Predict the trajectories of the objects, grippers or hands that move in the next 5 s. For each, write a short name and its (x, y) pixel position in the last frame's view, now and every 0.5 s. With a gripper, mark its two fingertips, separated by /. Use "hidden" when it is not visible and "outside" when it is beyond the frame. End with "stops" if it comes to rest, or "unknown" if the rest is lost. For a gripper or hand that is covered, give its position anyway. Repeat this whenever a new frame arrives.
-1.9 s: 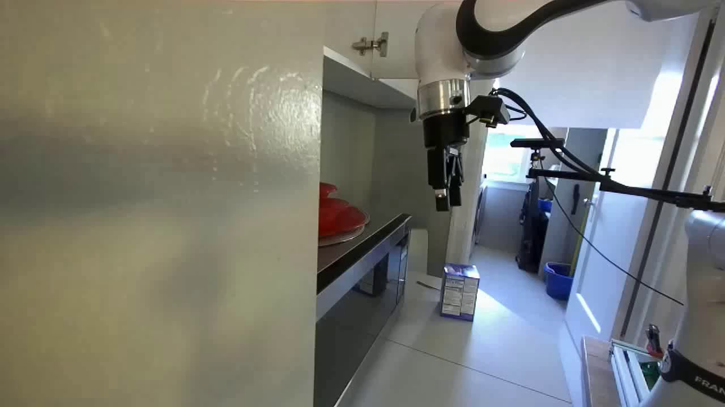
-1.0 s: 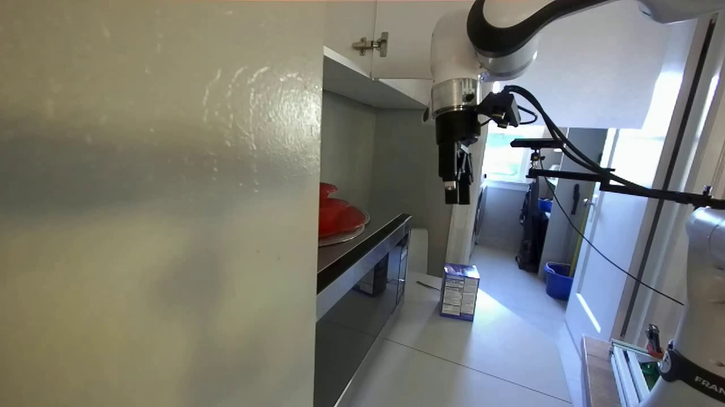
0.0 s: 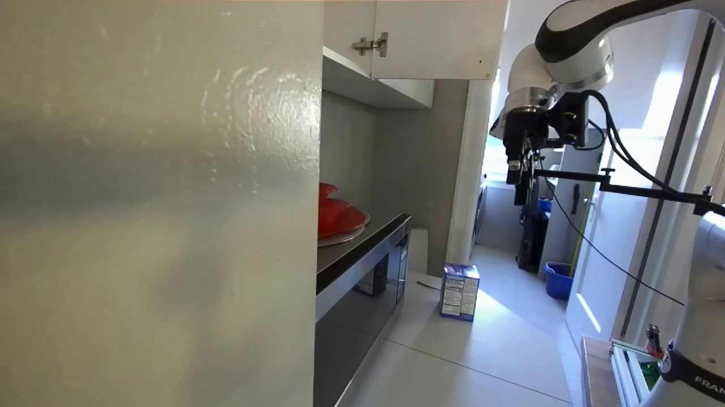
gripper: (521, 205)/(514, 187) (526, 171)/(520, 152) (522, 140)/(520, 137) (514, 121)/(514, 120) (508, 118)/(508, 118) (513, 107)/(513, 106) (522, 77)/(522, 77) (513, 44)/(513, 43) (505, 32)/(505, 32) (504, 33)/(504, 33) (512, 49)/(512, 48)

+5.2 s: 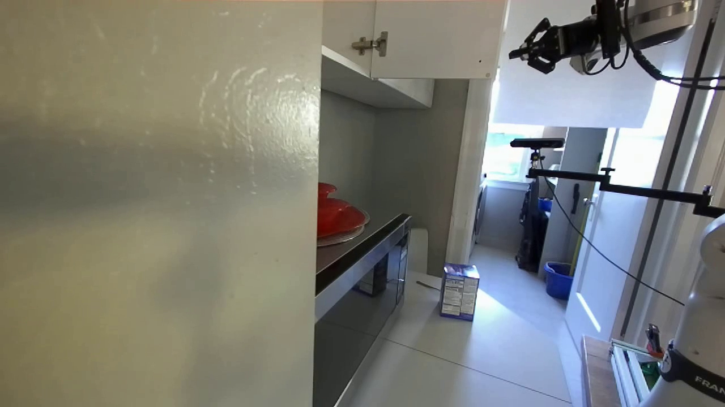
white cabinet door: (439, 38) (439, 38) (439, 38) (439, 38) (438, 38) (436, 37) (431, 35) (423, 34) (414, 32) (400, 30) (388, 29)
gripper: (510, 58)/(510, 58) (503, 66)/(503, 66) (496, 36)/(495, 36) (478, 35)/(478, 35) (478, 33)/(478, 33) (488, 25)/(488, 25) (491, 4)/(491, 4) outside outside outside outside

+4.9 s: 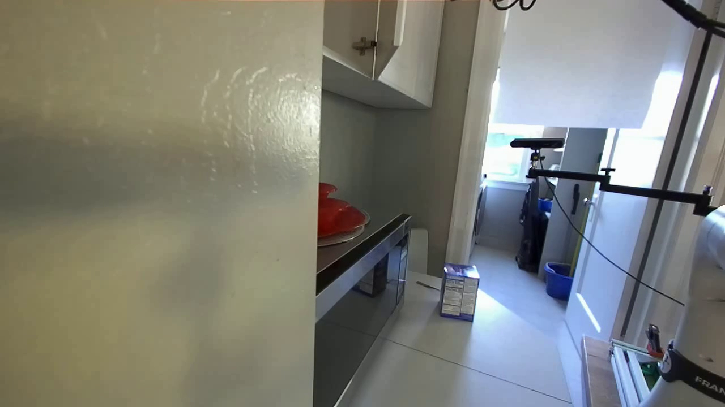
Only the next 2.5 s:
white cabinet door: (390, 29) (379, 28) (361, 29) (353, 32) stops
gripper: outside outside (376, 16)/(376, 15) (424, 78)/(424, 78) (481, 123)/(475, 117) (522, 131)/(506, 123)

